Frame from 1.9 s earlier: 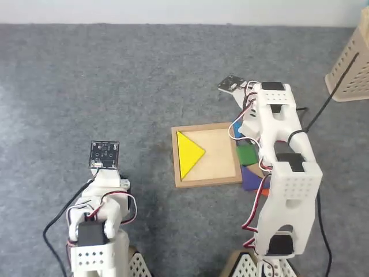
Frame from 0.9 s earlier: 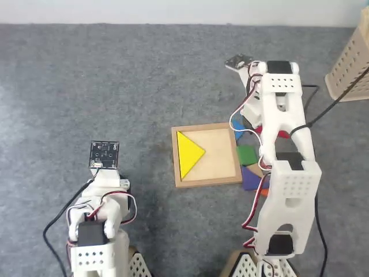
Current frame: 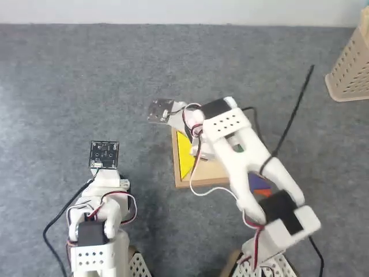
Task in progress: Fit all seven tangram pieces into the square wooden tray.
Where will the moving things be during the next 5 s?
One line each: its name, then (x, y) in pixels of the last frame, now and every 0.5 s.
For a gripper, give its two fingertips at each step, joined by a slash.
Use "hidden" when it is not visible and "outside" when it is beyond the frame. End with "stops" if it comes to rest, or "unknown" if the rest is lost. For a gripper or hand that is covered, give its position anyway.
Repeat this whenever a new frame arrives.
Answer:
right gripper: (215, 158)/(221, 137) (214, 155)/(215, 134) (215, 151)/(216, 131) (214, 150)/(215, 129) (212, 147)/(213, 127) (210, 147)/(212, 126) (210, 149)/(212, 126) (210, 149)/(212, 125) (213, 142)/(217, 126) (220, 133)/(226, 130) (214, 137)/(220, 134)

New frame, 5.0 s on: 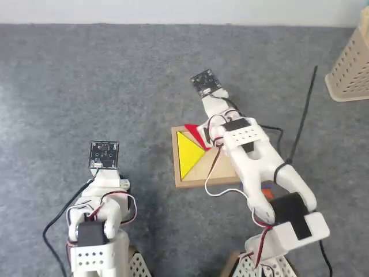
right gripper: (214, 137)/(220, 134) (214, 137)/(220, 134) (217, 133)/(223, 130) (216, 133)/(222, 130) (212, 136)/(218, 133) (212, 137)/(218, 134) (213, 138)/(218, 135) (213, 140)/(219, 137) (215, 144)/(221, 141) (217, 148)/(223, 145) (228, 155)/(235, 151)

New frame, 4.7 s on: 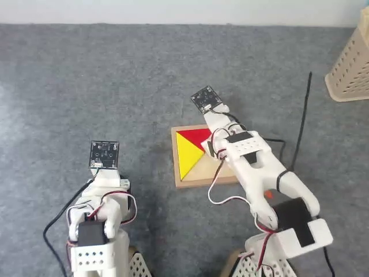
orange parallelogram: (258, 185) (258, 185) (258, 185) (258, 185) (258, 185) hidden hidden (265, 164) (262, 166) (261, 169) (260, 172)
green square: hidden hidden hidden (247, 155) hidden hidden (247, 139) (247, 138) (247, 137) hidden hidden
right gripper: (218, 149)/(224, 147) (235, 158)/(243, 154) (252, 167)/(262, 162) (268, 173)/(279, 167) (262, 183)/(275, 173) (254, 187)/(268, 173) (254, 177)/(269, 163) (260, 171)/(272, 159) (259, 170)/(271, 158) (256, 173)/(269, 161) (254, 177)/(266, 166)

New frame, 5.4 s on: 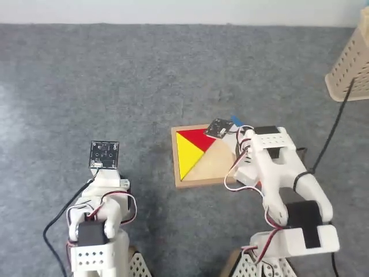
orange parallelogram: (260, 174) (266, 172) (251, 155) (225, 150) (223, 151) (224, 150) (224, 150) (225, 147) stops
right gripper: (253, 181)/(265, 169) (259, 173)/(273, 166) (244, 152)/(258, 150) (218, 148)/(232, 145) (212, 149)/(229, 146) (216, 142)/(233, 139) (219, 151)/(229, 149) (223, 146)/(230, 144) (233, 137)/(240, 135) (247, 147)/(259, 141) (251, 154)/(264, 144)

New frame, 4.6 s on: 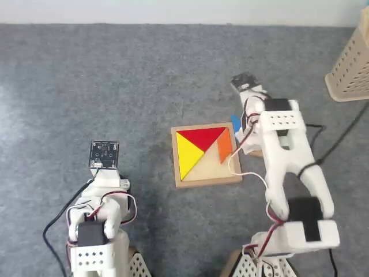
small tan triangle: (255, 150) hidden hidden hidden hidden hidden hidden hidden hidden (214, 150) (215, 150)
right gripper: (250, 150)/(264, 143) (251, 155)/(264, 144) (252, 157)/(264, 145) (253, 151)/(263, 142) (246, 148)/(256, 140) (230, 155)/(239, 146) (214, 162)/(223, 152) (212, 160)/(221, 150) (211, 152)/(221, 145) (210, 143)/(221, 138) (211, 144)/(221, 139)

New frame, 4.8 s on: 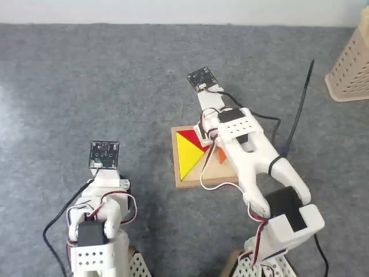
right gripper: (210, 144)/(220, 138) (212, 145)/(221, 140) (213, 146)/(222, 141) (215, 149)/(222, 145) (215, 155)/(221, 151) (216, 158)/(222, 154) (220, 153)/(226, 149) (223, 148)/(229, 145) (224, 150)/(230, 147) (234, 145)/(240, 142) (262, 147)/(274, 145)

